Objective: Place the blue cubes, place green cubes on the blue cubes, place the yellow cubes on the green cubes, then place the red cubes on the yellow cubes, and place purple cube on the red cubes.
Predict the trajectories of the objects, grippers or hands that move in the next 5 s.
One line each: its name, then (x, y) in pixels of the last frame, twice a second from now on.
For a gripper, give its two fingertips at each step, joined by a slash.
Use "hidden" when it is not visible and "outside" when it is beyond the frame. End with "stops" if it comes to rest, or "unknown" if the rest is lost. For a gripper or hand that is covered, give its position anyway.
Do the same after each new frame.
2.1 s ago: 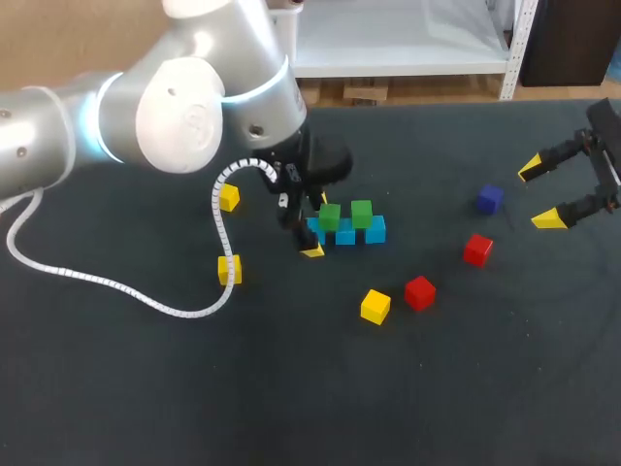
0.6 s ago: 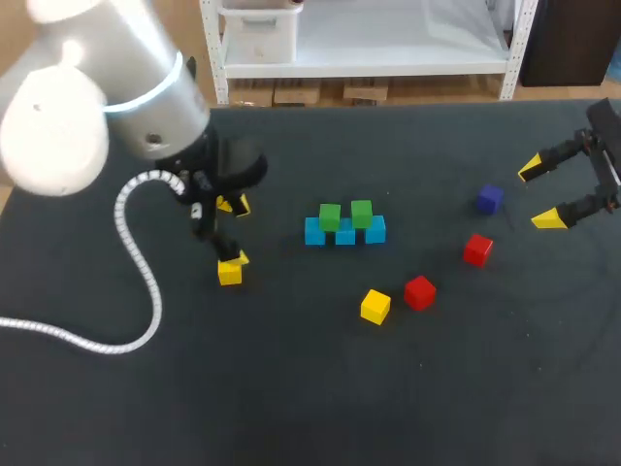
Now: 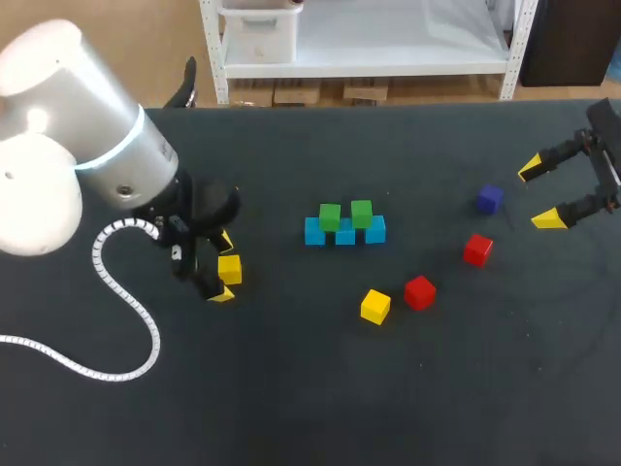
yellow cube: (230, 270) (230, 270) (232, 266) (251, 237) (280, 213) (313, 202) (338, 198) (344, 199) stops
robot's left gripper: (228, 250)/(228, 295) (229, 252)/(228, 288) (231, 257)/(231, 272) (250, 227)/(249, 244) (279, 201)/(278, 217) (317, 190)/(315, 206) (338, 189)/(336, 204) (345, 190)/(342, 204) stops

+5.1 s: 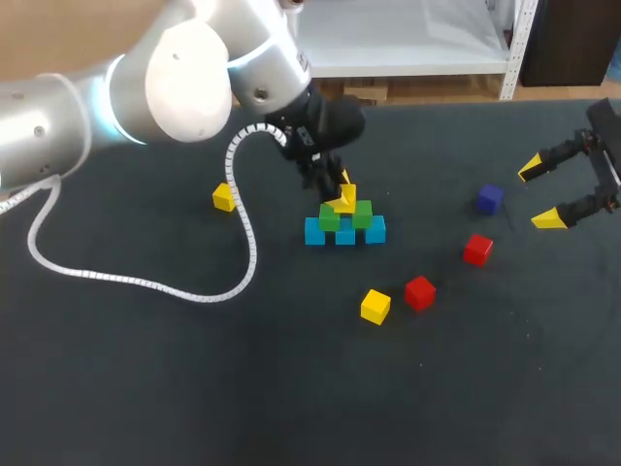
robot's left gripper: (345, 190)/(343, 204) (345, 191)/(344, 205) (344, 192)/(343, 206) (344, 192)/(344, 205) (345, 192)/(344, 205) (345, 192)/(344, 205) (345, 190)/(345, 207) (346, 185)/(345, 211) (339, 170)/(336, 210) (288, 166)/(271, 209) (235, 156)/(208, 196)

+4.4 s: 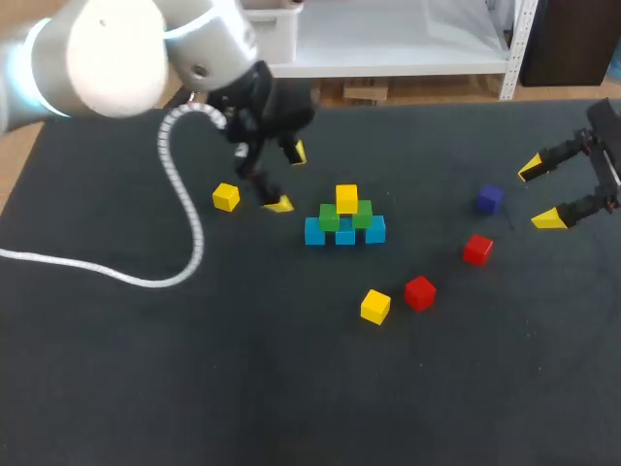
yellow cube: (226, 197) (226, 197) (226, 197) (226, 197) (226, 197) (226, 197) (232, 185) (251, 183) (279, 186) (308, 190) (317, 189)
robot's left gripper: (299, 164)/(287, 208) (244, 156)/(218, 197) (227, 159)/(201, 196) (234, 170)/(208, 204) (238, 172)/(212, 206) (238, 183)/(222, 203) (236, 185)/(228, 197) (255, 161)/(249, 173) (284, 171)/(281, 185) (314, 179)/(312, 194) (318, 178)/(317, 193)

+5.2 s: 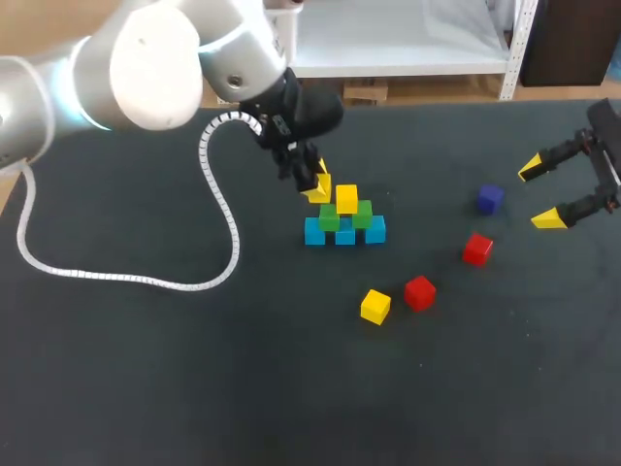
yellow cube: (319, 188) (318, 192) (320, 195) (323, 197) stops
robot's left gripper: (322, 180)/(320, 194) (321, 184)/(319, 198) (323, 186)/(321, 200) (325, 188)/(324, 202) stops

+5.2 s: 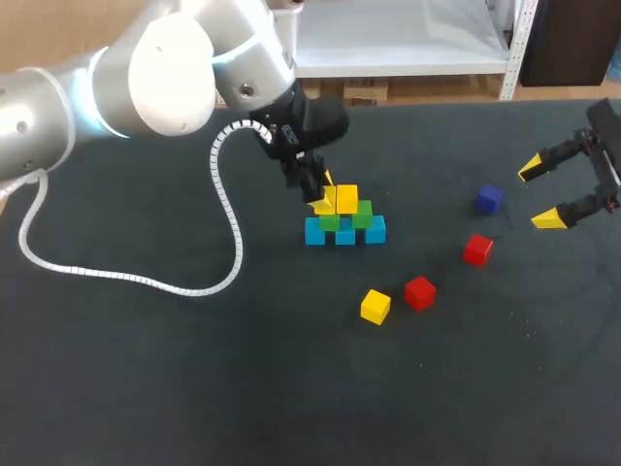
robot's left gripper: (327, 191)/(326, 206) (326, 178)/(323, 209) (302, 174)/(297, 215) (295, 197)/(294, 209) (307, 205)/(307, 205) (310, 203)/(310, 203) (301, 203)/(301, 203) (281, 187)/(278, 213) (222, 185)/(215, 230) (203, 191)/(190, 239) (203, 189)/(190, 237)
robot's right gripper: (534, 221)/(523, 178) (534, 221)/(523, 178) (534, 221)/(523, 178) (534, 221)/(523, 178) (534, 221)/(523, 178) (534, 221)/(523, 178) (534, 221)/(523, 178) (534, 221)/(523, 178) (534, 221)/(523, 178) (534, 221)/(523, 178) (511, 228)/(498, 183)

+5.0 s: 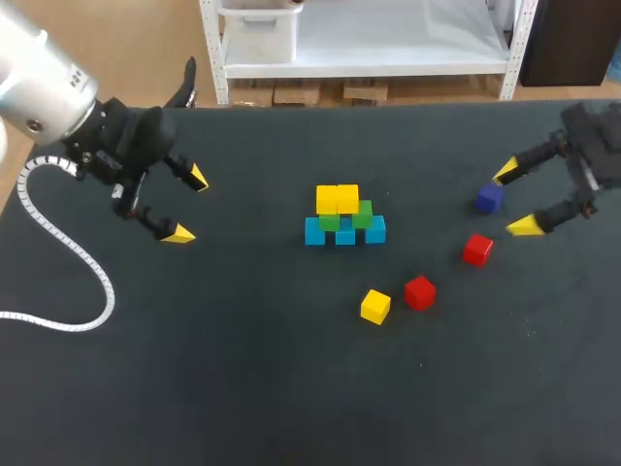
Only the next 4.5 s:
yellow cube: (376, 307) (376, 307) (376, 307) (376, 307) (376, 307) (376, 307) (376, 307) (376, 307) (374, 296) (396, 245)
robot's right gripper: (511, 228)/(498, 183) (450, 276)/(443, 224) (441, 291)/(415, 237) (421, 300)/(373, 259) (412, 307)/(354, 285) (398, 306)/(344, 282) (405, 311)/(352, 283) (396, 314)/(358, 293) (383, 303)/(365, 293) (406, 245)/(393, 233)

